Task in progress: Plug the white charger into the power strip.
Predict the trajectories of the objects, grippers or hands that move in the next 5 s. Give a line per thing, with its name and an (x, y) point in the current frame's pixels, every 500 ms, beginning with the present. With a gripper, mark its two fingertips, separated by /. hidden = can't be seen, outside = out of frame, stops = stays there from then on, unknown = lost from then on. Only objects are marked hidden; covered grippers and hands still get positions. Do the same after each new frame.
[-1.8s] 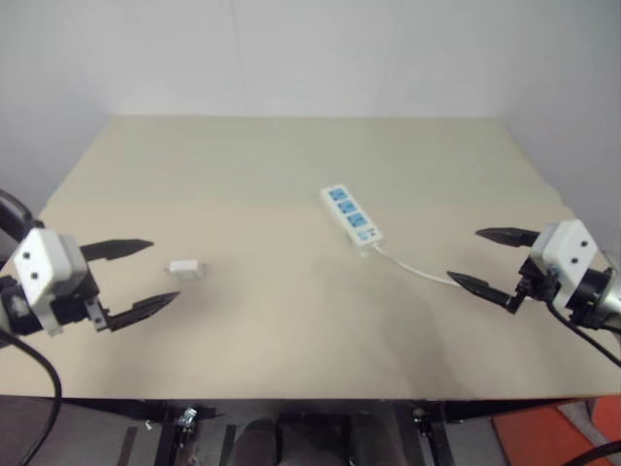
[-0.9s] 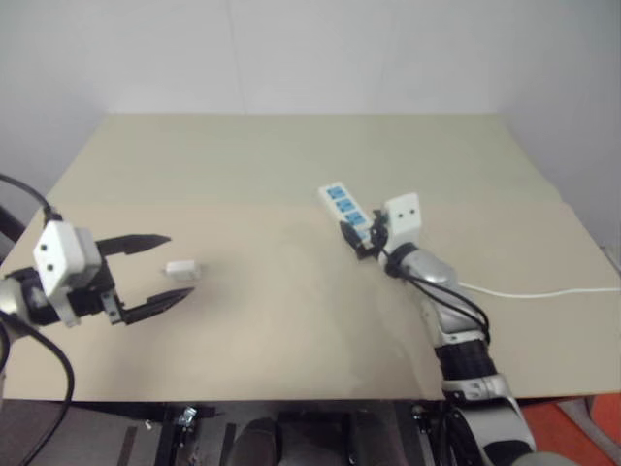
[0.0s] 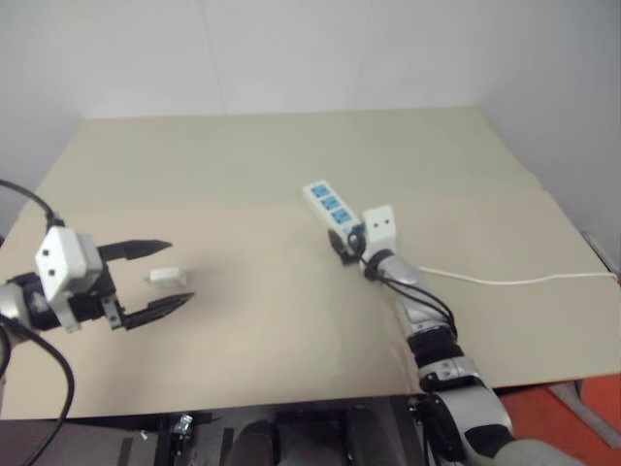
white power strip with blue sockets: (336, 212) (333, 213) (317, 245) (300, 278) (289, 298) (284, 306) (279, 314) stops
white charger: (165, 278) (162, 279) (162, 279) (162, 279) (161, 279) (158, 279) (155, 280) (156, 279) (157, 278) (165, 275) (180, 266)
left gripper: (173, 245)/(195, 293) (173, 244)/(195, 293) (172, 241)/(194, 291) (171, 239)/(193, 288) (162, 233)/(183, 281) (141, 217)/(157, 262) (120, 201)/(132, 244) (137, 242)/(139, 278) (150, 258)/(151, 288) (165, 265)/(166, 290) (184, 257)/(186, 278)
right gripper: (356, 220)/(328, 229) (354, 221)/(327, 231) (344, 244)/(325, 266) (333, 266)/(323, 301) (323, 281)/(318, 322) (317, 288)/(312, 328) (310, 294)/(306, 334) stops

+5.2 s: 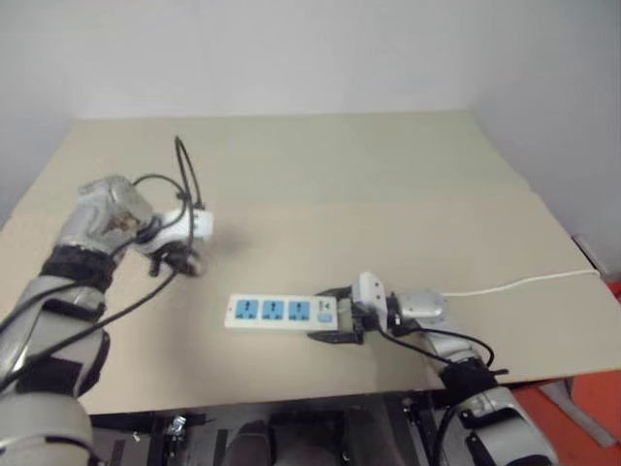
white power strip with blue sockets: (281, 313) (278, 313) (277, 315) (277, 317) (275, 318) (274, 318) (274, 319) (273, 320) (270, 320) (273, 320) (283, 317)
white charger: (186, 262) (298, 250) (298, 287) (299, 292) (295, 298) (291, 306) (292, 307) (291, 310) (286, 314) (289, 313) (301, 311)
left gripper: (192, 253)/(194, 273) (311, 238)/(314, 255) (313, 277)/(314, 295) (314, 282)/(315, 300) (310, 288)/(311, 306) (306, 295)/(307, 313) (307, 296)/(308, 314) (305, 299)/(306, 317) (298, 300)/(299, 324) (283, 287)/(285, 333) (240, 269)/(240, 319)
right gripper: (312, 295)/(307, 335) (309, 296)/(303, 336) (309, 296)/(303, 337) (309, 297)/(303, 339) (308, 298)/(302, 339) (307, 298)/(301, 339) (307, 298)/(301, 339) (305, 298)/(299, 339) (302, 300)/(297, 341) (308, 299)/(304, 340) (336, 294)/(336, 334)

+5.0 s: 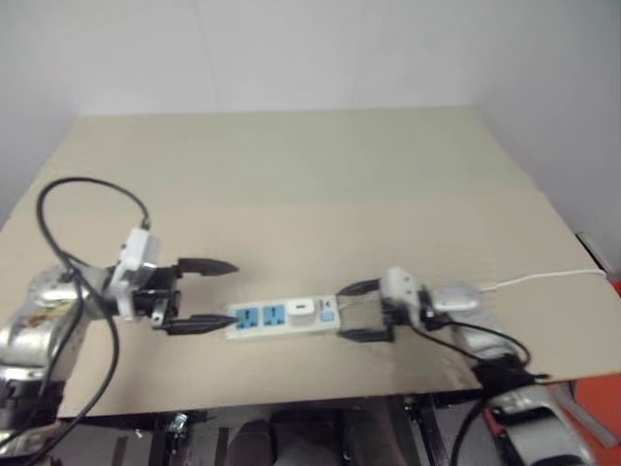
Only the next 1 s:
left gripper: (240, 269)/(240, 319) (173, 281)/(175, 334) (162, 285)/(163, 337)
right gripper: (336, 294)/(336, 334) (419, 269)/(415, 310) (428, 272)/(424, 314)

